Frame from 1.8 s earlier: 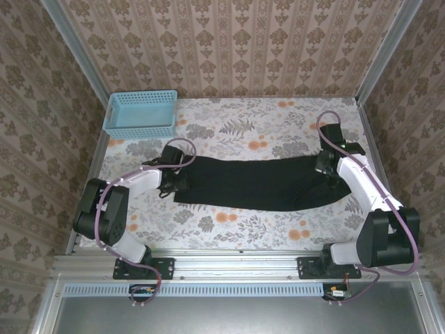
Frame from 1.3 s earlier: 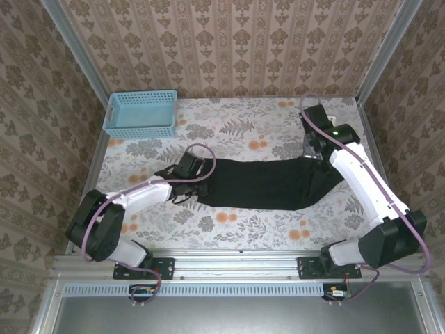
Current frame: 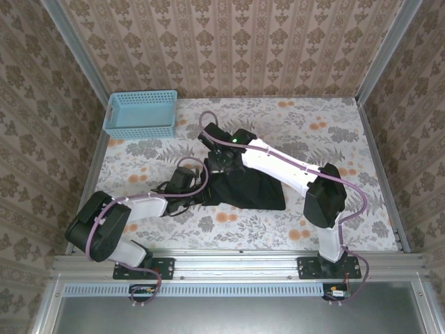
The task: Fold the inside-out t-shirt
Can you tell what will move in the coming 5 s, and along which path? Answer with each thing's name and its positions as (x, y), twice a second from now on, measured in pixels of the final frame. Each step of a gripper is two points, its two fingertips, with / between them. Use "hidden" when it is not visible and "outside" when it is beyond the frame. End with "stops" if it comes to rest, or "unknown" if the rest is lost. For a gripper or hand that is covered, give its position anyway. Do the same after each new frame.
robot's left gripper: (203, 194)/(208, 193) (179, 194)/(189, 191) (207, 180)/(223, 180) (221, 188)/(221, 188) (197, 213)/(198, 213) (194, 191)/(194, 191) (195, 170)/(203, 168) (199, 177)/(210, 173) (211, 168)/(211, 168) (209, 158)/(209, 158) (214, 159)/(215, 159)
robot's right gripper: (220, 167)/(221, 167) (213, 165)/(230, 163) (258, 168)/(275, 169) (262, 165)/(280, 166) (252, 167)/(266, 167) (276, 199)/(281, 200) (265, 180)/(277, 183) (239, 156)/(254, 157) (241, 157)/(244, 157) (250, 146)/(251, 146) (262, 150)/(263, 150)

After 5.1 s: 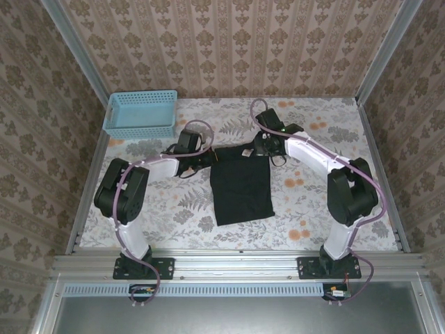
black t-shirt: (242, 184) (246, 175) (248, 179) (248, 178) (247, 177) (244, 174) (244, 176) (244, 177) (245, 177) (245, 182) (239, 167)
robot's left gripper: (214, 159)/(215, 158) (218, 147)/(219, 146) (220, 152)/(222, 152) (216, 142)/(227, 140) (224, 147)/(225, 147) (214, 133)/(214, 133) (214, 143)/(220, 141) (205, 150)/(216, 145) (224, 149)/(231, 146) (225, 153)/(226, 153) (215, 137)/(215, 137)
robot's right gripper: (263, 149)/(264, 149) (270, 138)/(271, 138) (271, 147)/(279, 148) (275, 145)/(291, 147) (266, 147)/(268, 147) (256, 136)/(257, 136) (265, 142)/(275, 149) (265, 151)/(281, 158) (263, 155)/(274, 161) (259, 156)/(260, 156) (259, 143)/(260, 144)

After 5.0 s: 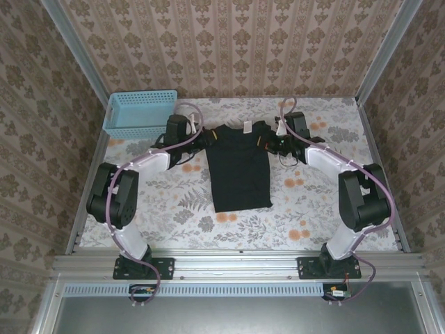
black t-shirt: (239, 167) (236, 113) (242, 157) (241, 164) (237, 156) (232, 148) (230, 149) (229, 149) (230, 153) (231, 159) (232, 165)
robot's left gripper: (214, 137)/(215, 137) (210, 90)/(211, 90) (222, 155)/(222, 155) (219, 158)/(220, 157) (214, 150)/(215, 150) (207, 140)/(208, 140) (193, 145)/(201, 141) (204, 162)/(212, 158) (212, 171)/(212, 170) (198, 157)/(207, 153) (204, 157)/(213, 153)
robot's right gripper: (259, 143)/(260, 143) (257, 97)/(258, 97) (263, 157)/(263, 157) (263, 160)/(264, 160) (258, 150)/(259, 150) (251, 137)/(252, 137) (250, 139)/(263, 143) (248, 150)/(257, 153) (254, 171)/(254, 171) (258, 142)/(270, 145) (251, 147)/(259, 149)

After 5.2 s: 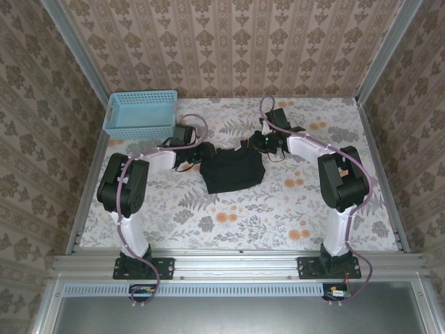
black t-shirt: (233, 168) (233, 168) (232, 167) (240, 158) (261, 140) (283, 122) (293, 122) (293, 122) (294, 122) (294, 123) (307, 126)
robot's left gripper: (208, 155)/(214, 152) (196, 142)/(203, 138) (162, 166)/(176, 160) (152, 174)/(168, 167) (145, 176)/(163, 169) (144, 177)/(162, 170) (141, 179)/(161, 171) (125, 177)/(149, 165) (118, 173)/(143, 165) (111, 169)/(135, 158) (109, 172)/(134, 160)
robot's right gripper: (250, 145)/(253, 146) (256, 136)/(268, 140) (230, 167)/(252, 163) (244, 153)/(265, 151) (281, 124)/(303, 125) (295, 121)/(316, 122) (307, 127)/(329, 132) (302, 122)/(324, 127) (300, 129)/(322, 135) (287, 113)/(307, 116) (300, 119)/(318, 127)

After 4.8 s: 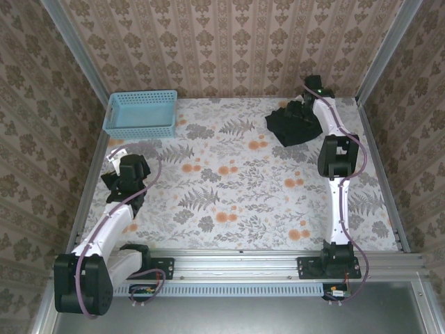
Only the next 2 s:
black t-shirt: (296, 124) (323, 130) (328, 130) stops
robot's left gripper: (110, 172)/(134, 160) (109, 172)/(134, 160) (117, 169)/(142, 162) (125, 164)/(149, 161) (132, 161)/(156, 159)
robot's right gripper: (290, 116)/(309, 121) (320, 122)/(337, 134) (318, 128)/(337, 141) (295, 157)/(318, 159) (297, 155)/(320, 156)

